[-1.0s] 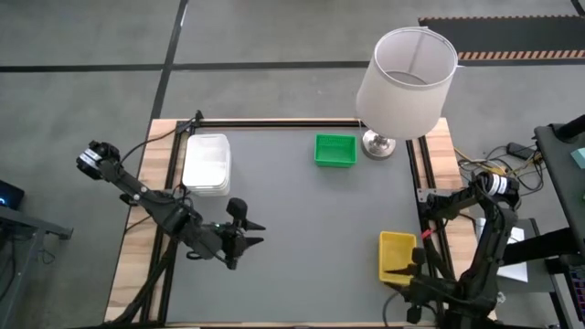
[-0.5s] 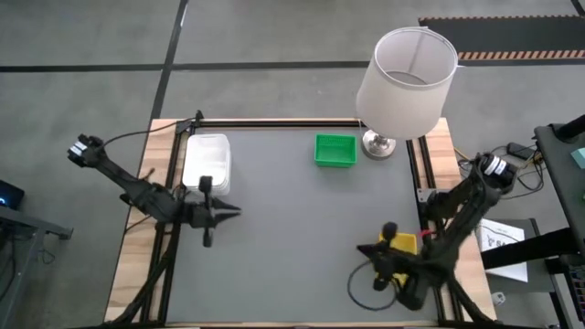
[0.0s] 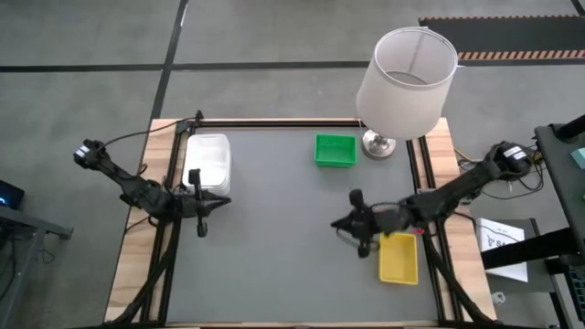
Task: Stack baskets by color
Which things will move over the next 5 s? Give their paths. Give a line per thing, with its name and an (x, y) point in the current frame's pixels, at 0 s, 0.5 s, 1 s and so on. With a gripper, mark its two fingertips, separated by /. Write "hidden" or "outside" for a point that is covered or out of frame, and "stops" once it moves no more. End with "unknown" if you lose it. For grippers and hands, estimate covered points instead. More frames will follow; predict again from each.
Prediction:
robot's left gripper: (229, 199)/(229, 199) (220, 190)/(220, 190) (217, 183)/(217, 183) stops
robot's right gripper: (331, 226)/(331, 226) (348, 193)/(348, 193) (370, 184)/(370, 184) (378, 182)/(378, 182) (367, 186)/(367, 186) stops

